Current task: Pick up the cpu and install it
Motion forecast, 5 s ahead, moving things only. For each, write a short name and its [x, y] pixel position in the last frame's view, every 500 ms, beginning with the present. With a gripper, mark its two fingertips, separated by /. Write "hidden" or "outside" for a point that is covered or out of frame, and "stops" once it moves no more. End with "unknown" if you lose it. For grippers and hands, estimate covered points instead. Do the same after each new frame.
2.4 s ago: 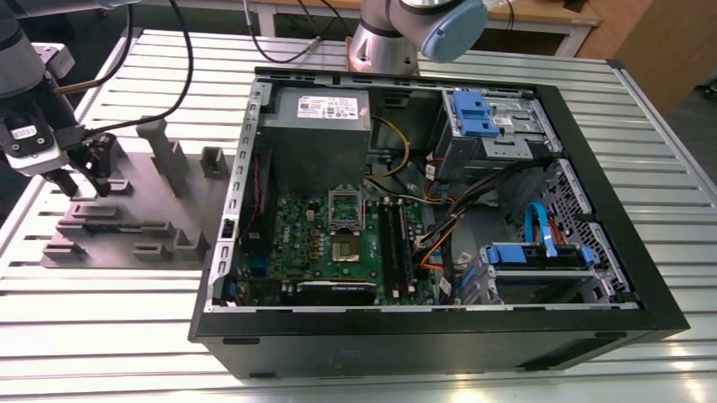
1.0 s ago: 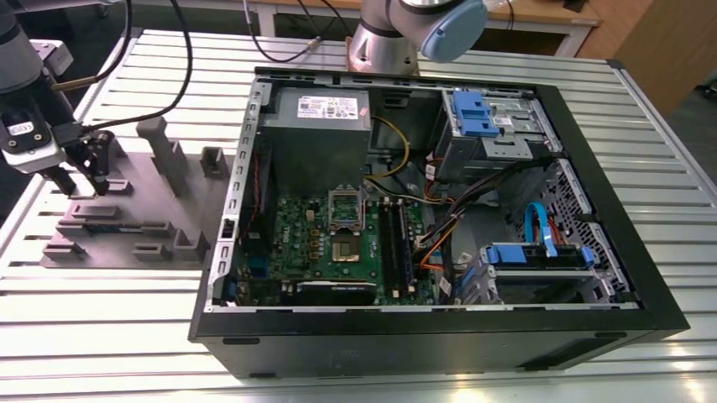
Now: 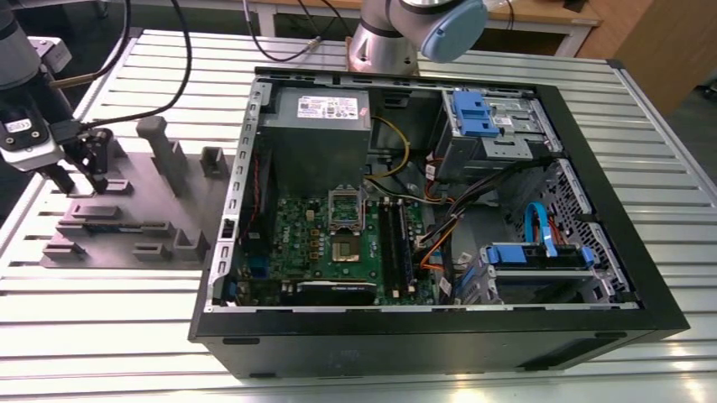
gripper: [102, 192]/[74, 192] [101, 190]/[72, 190] [99, 188]/[70, 188] [97, 185]/[68, 186] [96, 184]/[66, 184] stops

